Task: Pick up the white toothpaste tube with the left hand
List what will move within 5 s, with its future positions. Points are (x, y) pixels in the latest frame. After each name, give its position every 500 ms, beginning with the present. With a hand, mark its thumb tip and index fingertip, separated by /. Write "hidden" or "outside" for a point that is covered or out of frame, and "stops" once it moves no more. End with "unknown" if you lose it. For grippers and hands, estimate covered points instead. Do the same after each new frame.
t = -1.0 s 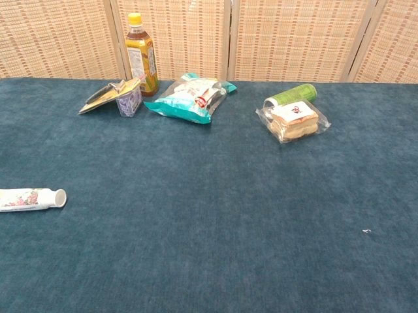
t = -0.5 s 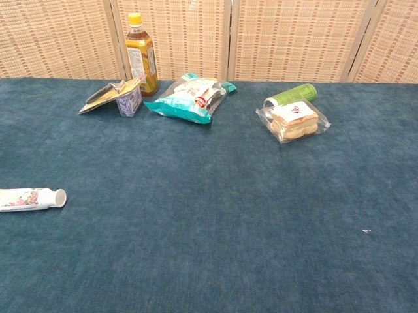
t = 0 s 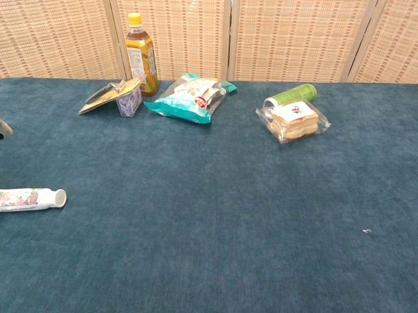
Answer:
white floral toothpaste tube: (26, 200) (26, 200) (26, 200) (25, 201) (25, 196) (36, 170) (75, 136) (98, 120) (112, 112) (120, 111) (124, 111)
left robot hand: (0, 176)/(11, 133) (3, 209)/(36, 171) (10, 213)/(33, 184) (14, 213)/(29, 192) (19, 204)/(24, 188) (35, 177)/(38, 160) (79, 141)/(84, 122) (106, 125)/(109, 104) (123, 117)/(126, 95) (130, 116)/(133, 93) (135, 115)/(137, 92)
right robot hand: outside outside outside outside outside outside outside (282, 114)/(233, 68) (256, 117)/(210, 73) (229, 121)/(186, 79) (215, 126)/(173, 86)

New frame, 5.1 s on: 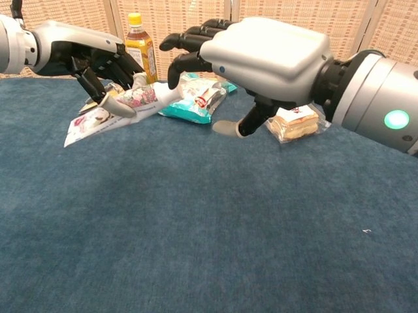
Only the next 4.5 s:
white floral toothpaste tube: (124, 111) (119, 110) (115, 108) (111, 106) (110, 99) (109, 95) (107, 88) (105, 86) (103, 122) (101, 156)
left robot hand: (135, 115)/(138, 91) (133, 113)/(135, 91) (132, 111)/(133, 90) (132, 110)/(134, 90) (132, 104)/(132, 85) (129, 101)/(129, 82) (128, 94)/(129, 75) (127, 91)/(128, 71) (118, 127)/(120, 109) (110, 159)/(114, 144)
right robot hand: (214, 127)/(172, 87) (215, 126)/(175, 89) (218, 127)/(178, 90) (217, 131)/(178, 95) (220, 135)/(181, 99) (226, 137)/(188, 103) (227, 138)/(194, 106) (226, 141)/(192, 108) (277, 92)/(241, 50) (345, 70)/(311, 27)

